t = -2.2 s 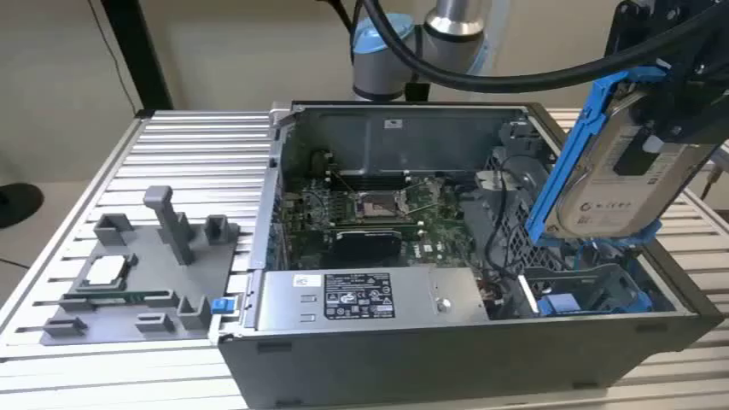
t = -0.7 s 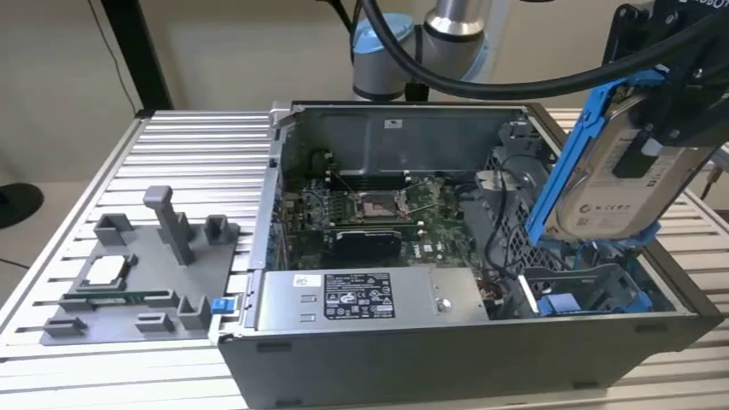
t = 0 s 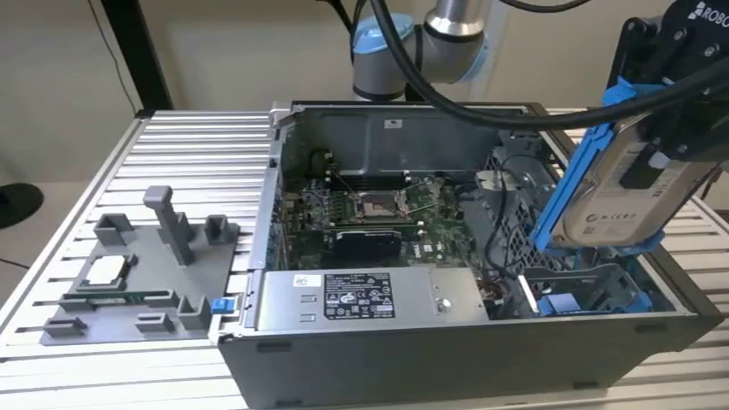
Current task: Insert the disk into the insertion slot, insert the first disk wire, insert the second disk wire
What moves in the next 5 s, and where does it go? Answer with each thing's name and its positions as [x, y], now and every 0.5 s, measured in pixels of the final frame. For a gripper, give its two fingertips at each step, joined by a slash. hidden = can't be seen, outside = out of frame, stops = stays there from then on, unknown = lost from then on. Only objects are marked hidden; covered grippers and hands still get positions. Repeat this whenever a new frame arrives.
hard disk in blue caddy: [636, 175] [645, 185] [652, 195] [657, 205] [660, 213] [662, 221] [655, 222] [648, 222] [642, 223] [636, 225] [632, 228]
gripper: [625, 174]/[625, 174] [634, 184]/[634, 184] [640, 194]/[640, 194] [645, 205]/[645, 205] [647, 214]/[647, 214] [648, 222]/[648, 222] [647, 225]/[647, 225] [639, 225]/[639, 225] [630, 222]/[630, 222] [623, 222]/[623, 222] [620, 225]/[620, 225]

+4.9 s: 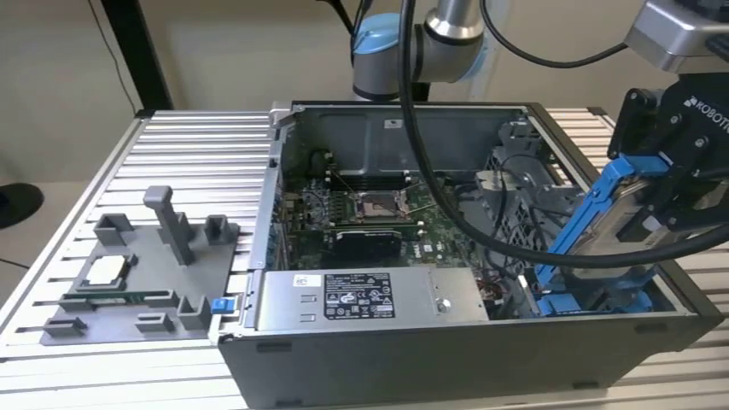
hard disk in blue caddy: [632, 228] [630, 228] [627, 229] [625, 229] [622, 231] [620, 233] [617, 236] [615, 240] [612, 243] stops
gripper: [620, 225]/[620, 225] [618, 226]/[618, 226] [615, 224]/[615, 224] [613, 225]/[613, 225] [611, 227]/[611, 227] [608, 230]/[608, 230] [606, 233]/[606, 233] [603, 237]/[603, 237] [600, 240]/[600, 240] stops

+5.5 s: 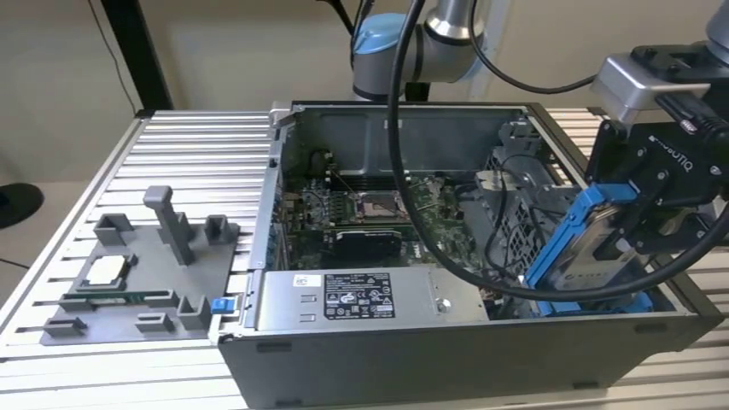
hard disk in blue caddy: [608, 248] [606, 250] [605, 253] [603, 255] [602, 256] [601, 257] [598, 261] [596, 264] [595, 266] [584, 280] [567, 301]
gripper: [597, 244]/[597, 244] [596, 246]/[596, 246] [595, 247]/[595, 247] [592, 251]/[592, 251] [592, 252]/[592, 252] [591, 252]/[591, 252] [588, 256]/[588, 256] [586, 260]/[586, 260] [586, 260]/[586, 260] [572, 218]/[618, 292] [574, 215]/[621, 289]

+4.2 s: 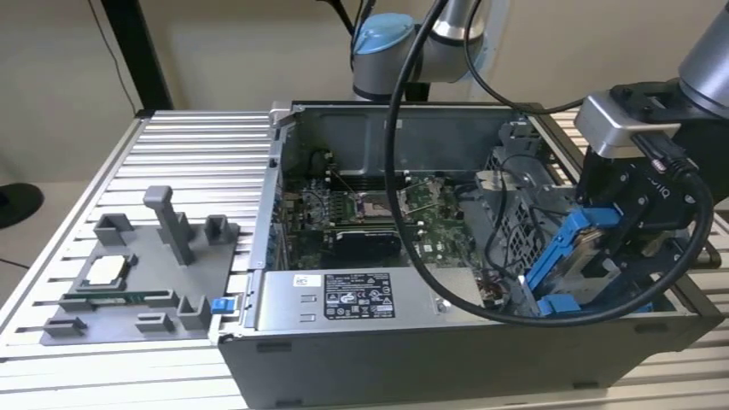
hard disk in blue caddy: [595, 266] [578, 288] [560, 310] stops
gripper: [586, 260]/[586, 260] [572, 218]/[617, 292] [577, 210]/[625, 284] [583, 200]/[633, 275] [590, 189]/[643, 264] [594, 182]/[649, 257] [591, 178]/[644, 252] [586, 173]/[637, 244] [584, 174]/[634, 244] [580, 179]/[628, 249] [578, 183]/[627, 252]

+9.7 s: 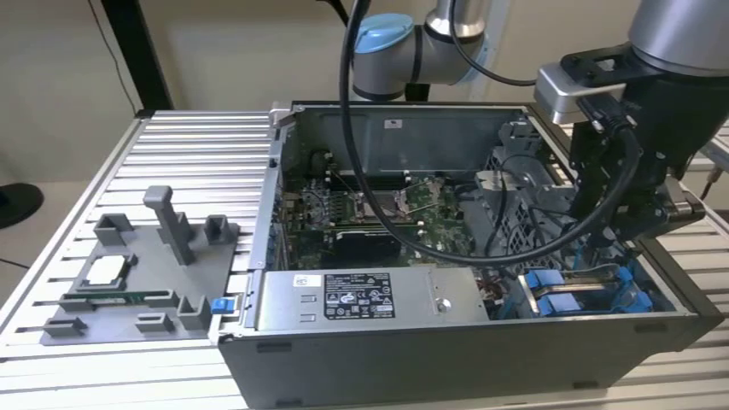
gripper: [573, 188]/[617, 256] [573, 187]/[615, 255] [573, 187]/[615, 254] [573, 187]/[615, 254] [573, 186]/[615, 254] [572, 186]/[615, 254] [587, 226]/[587, 226] [587, 225]/[587, 225] [587, 225]/[587, 225] [586, 226]/[586, 226] [590, 233]/[590, 233]

